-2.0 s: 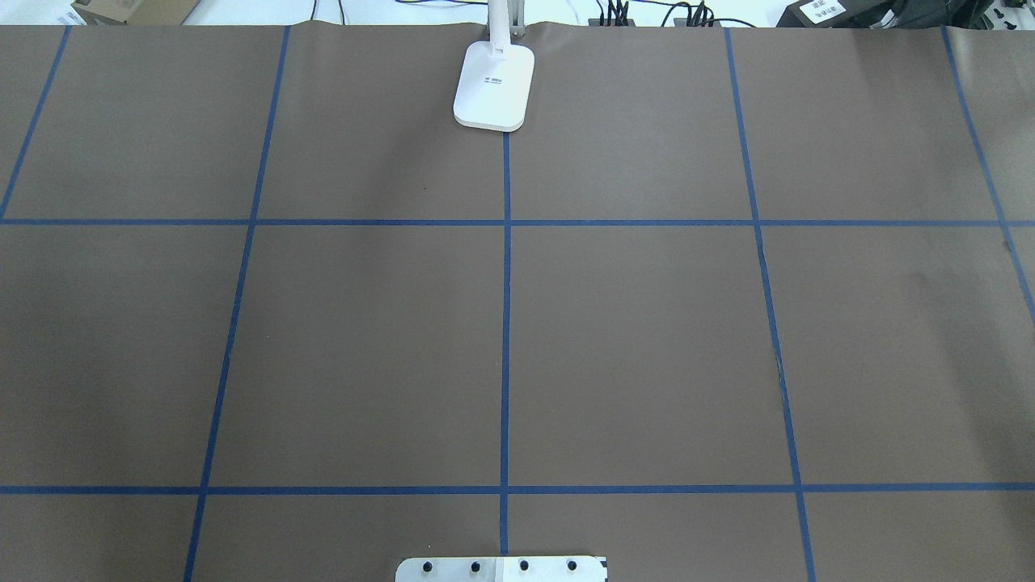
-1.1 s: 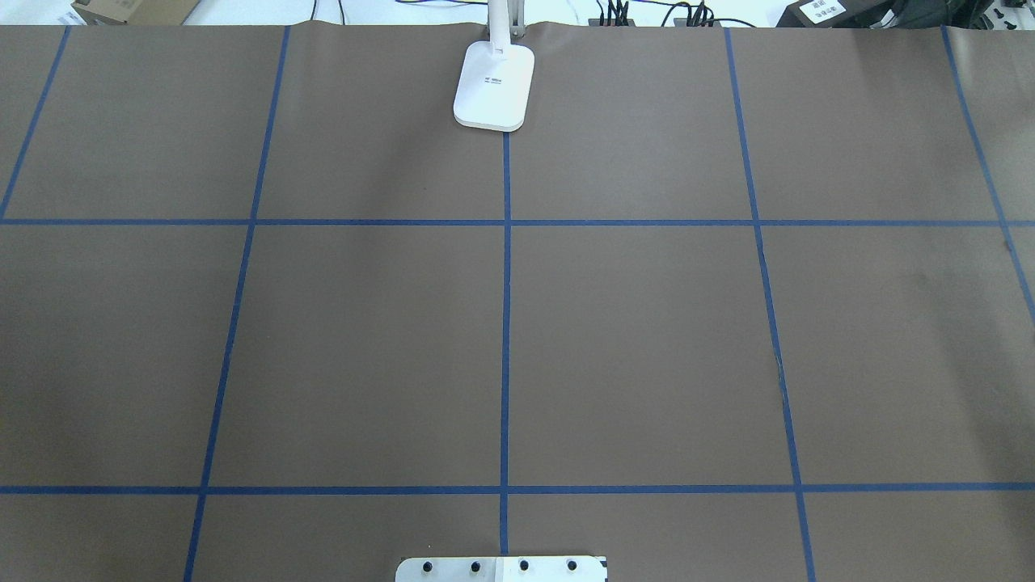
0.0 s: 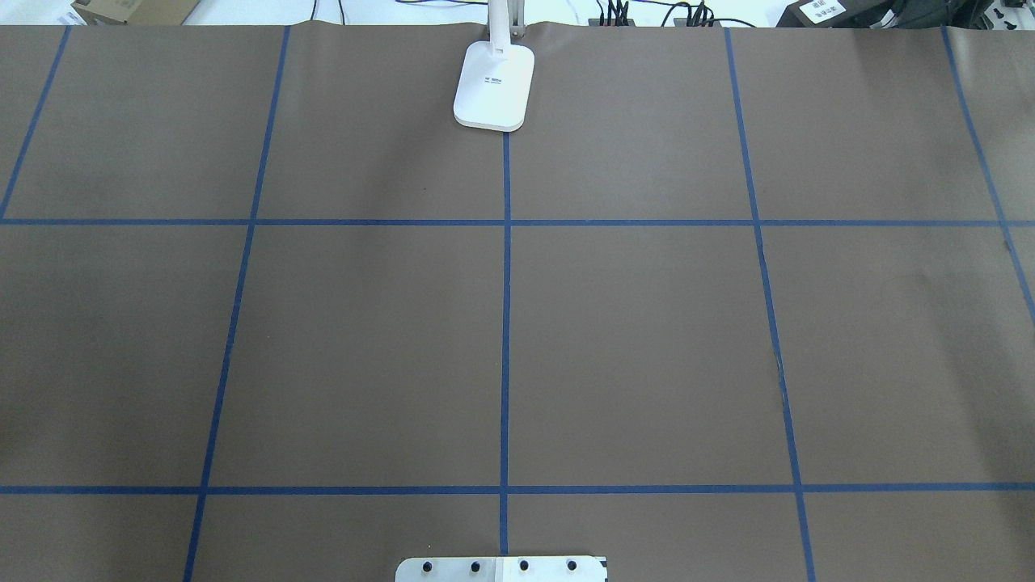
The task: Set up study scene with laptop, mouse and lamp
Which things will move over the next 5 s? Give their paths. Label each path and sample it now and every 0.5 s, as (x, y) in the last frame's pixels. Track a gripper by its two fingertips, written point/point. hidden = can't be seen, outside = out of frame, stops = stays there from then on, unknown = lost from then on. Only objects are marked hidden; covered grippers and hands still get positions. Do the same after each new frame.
open gray laptop: hidden hidden hidden hidden hidden (210, 270) (270, 250) (329, 231) (357, 214) (364, 202) (368, 194)
robot's left gripper: outside outside outside outside outside (118, 161)/(120, 157) (209, 138)/(210, 135) (273, 125)/(274, 122) (294, 113)/(295, 110) (305, 102)/(306, 100) (312, 96)/(313, 93)

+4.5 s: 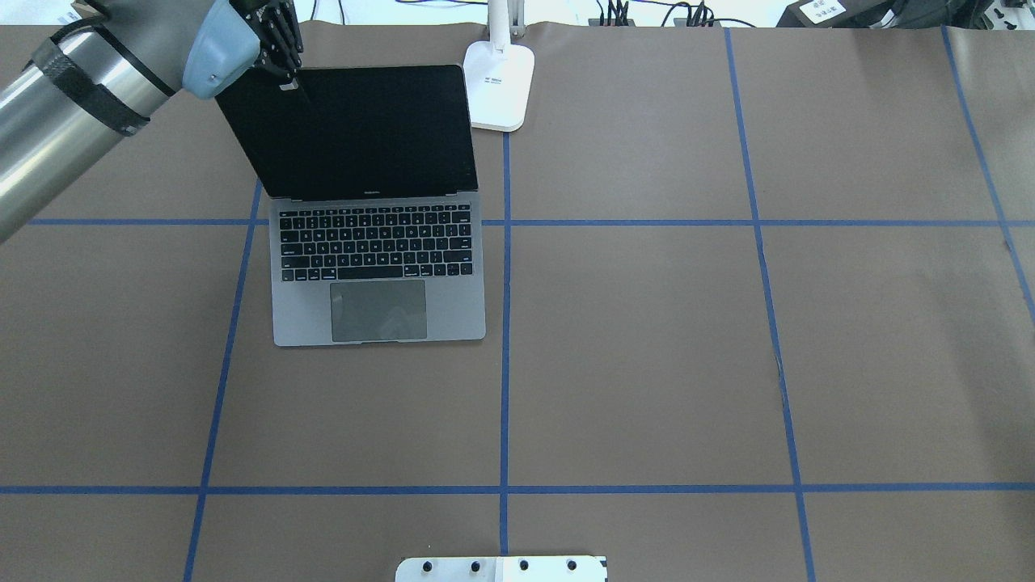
open gray laptop: (364, 202) (368, 194) (370, 184) (371, 175) (377, 176) (384, 182) stops
robot's left gripper: (304, 103)/(305, 100) (311, 96)/(312, 93) (314, 89)/(315, 86) (317, 83)/(318, 81) (330, 85)/(330, 83) (337, 92)/(338, 90) (335, 101)/(339, 81) (316, 97)/(325, 48) (259, 73)/(273, 13) (199, 99)/(231, 36) (159, 129)/(203, 70)

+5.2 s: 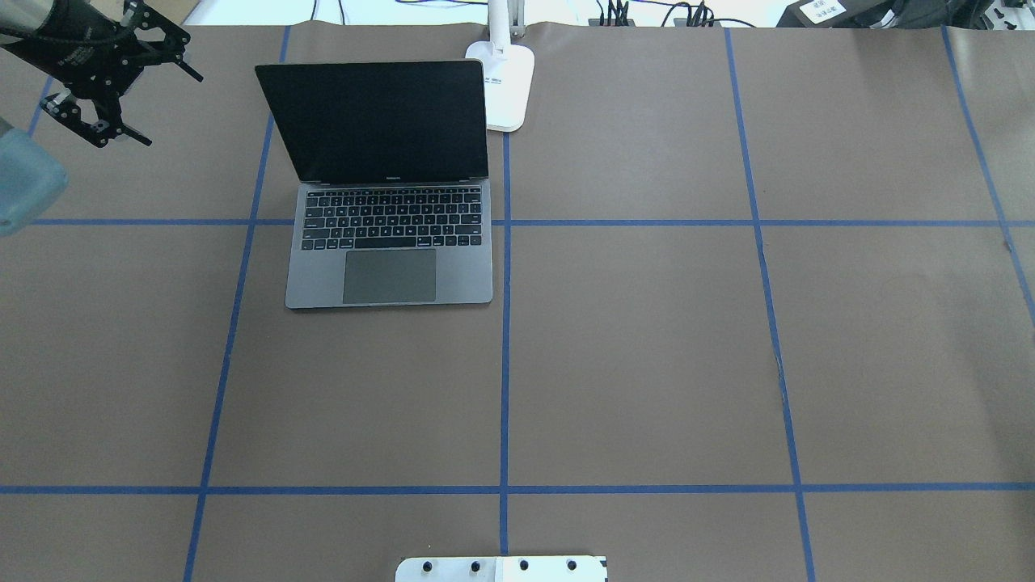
robot's left gripper: (148, 137)/(196, 79) (144, 166)/(200, 114) (153, 174)/(210, 123) (157, 173)/(214, 121) (169, 180)/(227, 130) (178, 184)/(237, 135) stops

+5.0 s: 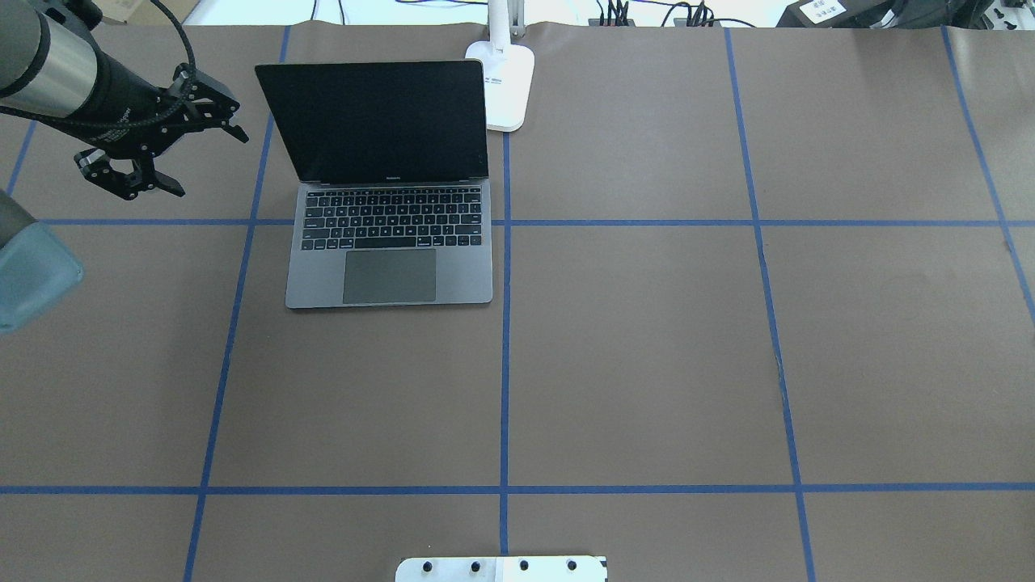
black mouse pad: hidden hidden hidden hidden hidden (1012, 378) (884, 342) (789, 340) (718, 346) (683, 316) (647, 286)
robot's left gripper: (184, 187)/(242, 138) (184, 187)/(243, 139) (186, 189)/(244, 141) (190, 195)/(249, 147) (186, 201)/(246, 154) (138, 226)/(205, 193) (64, 249)/(137, 228) (30, 246)/(104, 226) stops
robot's right gripper: outside outside outside outside outside outside (899, 305)/(900, 305) (792, 310)/(792, 310) (726, 302)/(726, 302) (668, 261)/(668, 261) (624, 224)/(625, 225)

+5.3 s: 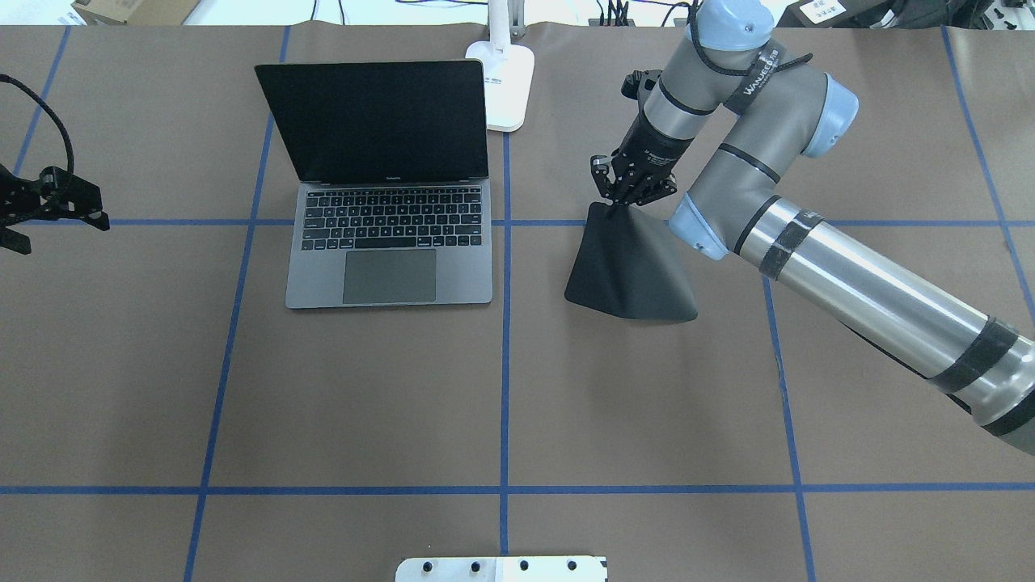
black mouse pad: (626, 268) (606, 261) (588, 253) stops
robot's left gripper: (30, 244)/(103, 224) (33, 242)/(106, 221) (39, 238)/(111, 217) (41, 235)/(113, 214) (39, 230)/(112, 209) (38, 228)/(110, 207) (22, 236)/(95, 218) outside/(22, 283) outside outside outside
robot's right gripper: (608, 215)/(609, 215) (581, 209)/(581, 209) (569, 203)/(570, 203) (560, 199)/(561, 199) (543, 188)/(571, 190) (524, 142)/(578, 146) (576, 129)/(629, 135) (661, 150)/(716, 161) (728, 184)/(792, 190) (757, 197)/(822, 199) (756, 196)/(821, 197)

